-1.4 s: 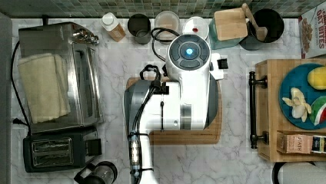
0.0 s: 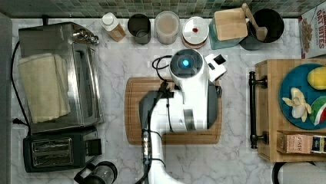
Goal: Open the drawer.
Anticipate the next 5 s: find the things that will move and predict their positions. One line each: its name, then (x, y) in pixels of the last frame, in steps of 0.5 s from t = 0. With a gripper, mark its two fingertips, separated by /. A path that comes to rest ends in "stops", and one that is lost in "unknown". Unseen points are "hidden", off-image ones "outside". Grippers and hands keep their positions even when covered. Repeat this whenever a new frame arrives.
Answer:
wooden drawer with black handle: (292, 110) (292, 110) (292, 110) (292, 110) (292, 110) (292, 110) (292, 110) (292, 110) (278, 110) (259, 110) (242, 110)
gripper: (212, 94)/(188, 90) (241, 103)/(216, 102) (267, 108)/(241, 107) (270, 98)/(245, 98) (265, 94)/(240, 98) (261, 101)/(238, 103) (257, 105)/(235, 107) (256, 111)/(234, 110) (249, 111)/(228, 107) (222, 107)/(201, 103) (200, 107)/(179, 106)

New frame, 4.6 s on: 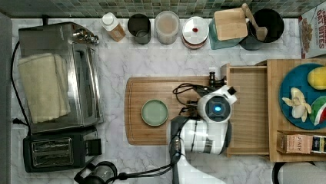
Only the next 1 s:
wooden drawer with black handle: (253, 110) (239, 110) (236, 110)
gripper: (215, 107)/(195, 104) (199, 107)/(179, 107) (199, 107)/(179, 106)

